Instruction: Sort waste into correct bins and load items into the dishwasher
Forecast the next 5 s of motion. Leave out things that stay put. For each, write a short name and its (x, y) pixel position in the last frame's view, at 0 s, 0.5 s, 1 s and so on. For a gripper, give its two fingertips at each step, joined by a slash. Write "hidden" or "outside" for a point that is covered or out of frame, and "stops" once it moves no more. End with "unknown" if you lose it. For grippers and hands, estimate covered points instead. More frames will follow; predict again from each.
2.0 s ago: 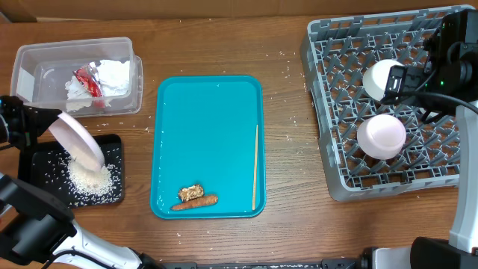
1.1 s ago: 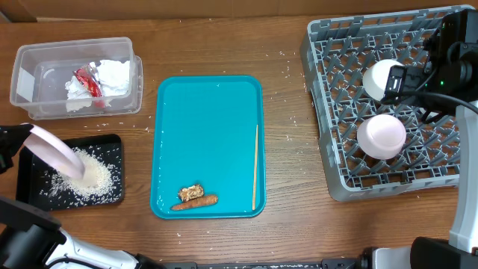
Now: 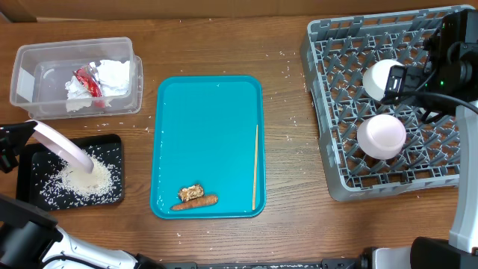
pale pink plate: (61, 146) (82, 135) (123, 131) (168, 130) (205, 129) (205, 129) (205, 129) (205, 129) (205, 129) (204, 130) (203, 133)
robot's left gripper: (36, 124)/(36, 123) (60, 113)/(60, 113) (175, 101)/(175, 101) (233, 115)/(233, 115) (224, 124)/(244, 125) (174, 78)/(203, 73) (56, 89)/(90, 62) (45, 94)/(78, 66) stops
robot's right gripper: (388, 91)/(437, 99) (388, 91)/(437, 99) (388, 91)/(437, 99) (388, 91)/(437, 99) (388, 91)/(437, 99) (390, 80)/(438, 88) (371, 31)/(411, 43) (264, 65)/(296, 75) (213, 123)/(247, 120) (218, 129)/(243, 127) (230, 135)/(239, 134)

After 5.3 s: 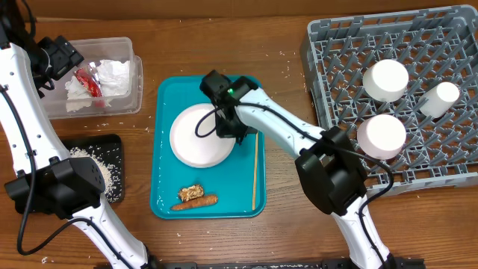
pale pink plate: (202, 135) (245, 98) (307, 59) (356, 31) (355, 42) (355, 47) stops
robot's right gripper: (237, 132)/(237, 132) (289, 61)/(289, 61) (393, 27)/(393, 27) (396, 33)/(396, 33) (380, 43)/(383, 43) (319, 54)/(359, 63) (256, 92)/(294, 98) (242, 149)/(273, 152) (231, 177)/(258, 175) (228, 171)/(255, 169) (233, 175)/(259, 174)

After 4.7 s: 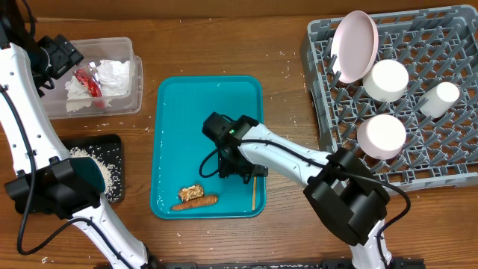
wooden chopstick: (255, 167) (254, 169) (268, 146) (316, 75) (345, 61) (323, 72) hidden hidden hidden hidden hidden
robot's left gripper: (45, 93)/(78, 64) (45, 93)/(78, 64) (45, 93)/(77, 64) (45, 92)/(77, 64) (45, 92)/(77, 64) (45, 92)/(77, 64) (45, 92)/(77, 64) (45, 92)/(77, 64) (86, 86)/(112, 56) (148, 73)/(185, 57) (136, 164)/(178, 146)
robot's right gripper: (231, 174)/(258, 173) (238, 174)/(253, 173) (261, 159)/(261, 159) (316, 80)/(316, 80) (349, 68)/(349, 68) (337, 73)/(347, 73) (319, 84)/(328, 86) (234, 132)/(266, 123) (188, 166)/(218, 146) (231, 131)/(267, 126) (245, 115)/(281, 115)

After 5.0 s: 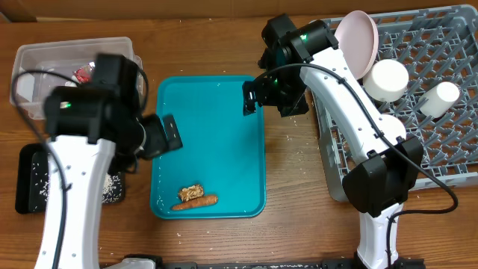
brown food scrap: (190, 193) (190, 193) (190, 193) (192, 191) (197, 183) stops
robot's left gripper: (136, 164)/(178, 146) (168, 192)/(198, 170) (171, 197)/(197, 175) (178, 195)/(197, 176) (188, 181)/(203, 165) (193, 158)/(209, 140) (184, 181)/(209, 169) (188, 171)/(214, 172) (187, 177)/(212, 183) (187, 183)/(211, 190) (191, 185)/(205, 189)

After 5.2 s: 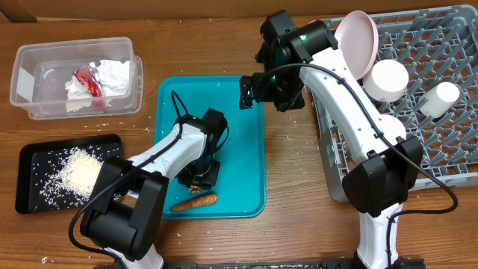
brown food scrap: (196, 182) (188, 172) hidden (77, 163) (80, 170) stops
carrot: (196, 203) (196, 203) (196, 203) (196, 203) (196, 203) (196, 203) (196, 203) (196, 203) (196, 203) (196, 198) (193, 190)
robot's left gripper: (191, 185)/(204, 188) (176, 170)/(187, 169) (109, 145)/(121, 138) (61, 173)/(71, 160) (94, 163)/(104, 149) (146, 170)/(164, 160) (177, 195)/(193, 181) (190, 209)/(209, 179) (198, 204)/(211, 172) (205, 204)/(215, 172) (202, 194)/(212, 163)
robot's right gripper: (242, 109)/(277, 108) (242, 109)/(278, 109) (243, 110)/(278, 110) (242, 109)/(278, 108) (243, 108)/(278, 108) (243, 108)/(278, 107) (243, 109)/(278, 108) (245, 113)/(281, 112) (250, 116)/(287, 115) stops

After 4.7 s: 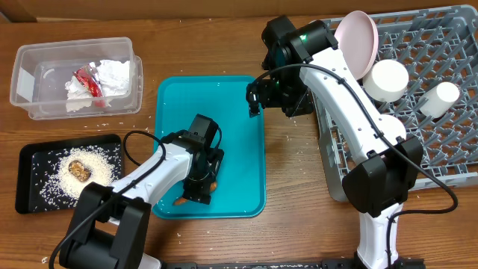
carrot: (196, 194) (193, 188) (194, 181) (195, 176) (179, 160) (120, 153) (105, 161) (103, 174) (102, 181) stops
robot's left gripper: (206, 198)/(216, 166) (193, 196)/(202, 164) (195, 182)/(199, 165) (195, 178)/(199, 167) (181, 160)/(182, 156) (114, 155)/(114, 149) (101, 171)/(102, 163) (87, 189)/(89, 169) (57, 169)/(67, 139) (38, 193)/(54, 144) (43, 197)/(60, 148)
robot's right gripper: (252, 117)/(289, 115) (253, 117)/(289, 116) (253, 117)/(289, 116) (252, 117)/(289, 116) (252, 116)/(288, 114) (251, 115)/(288, 113) (251, 114)/(287, 112) (250, 113)/(286, 111) (250, 113)/(286, 111) (250, 115)/(287, 114) (305, 110)/(353, 106)

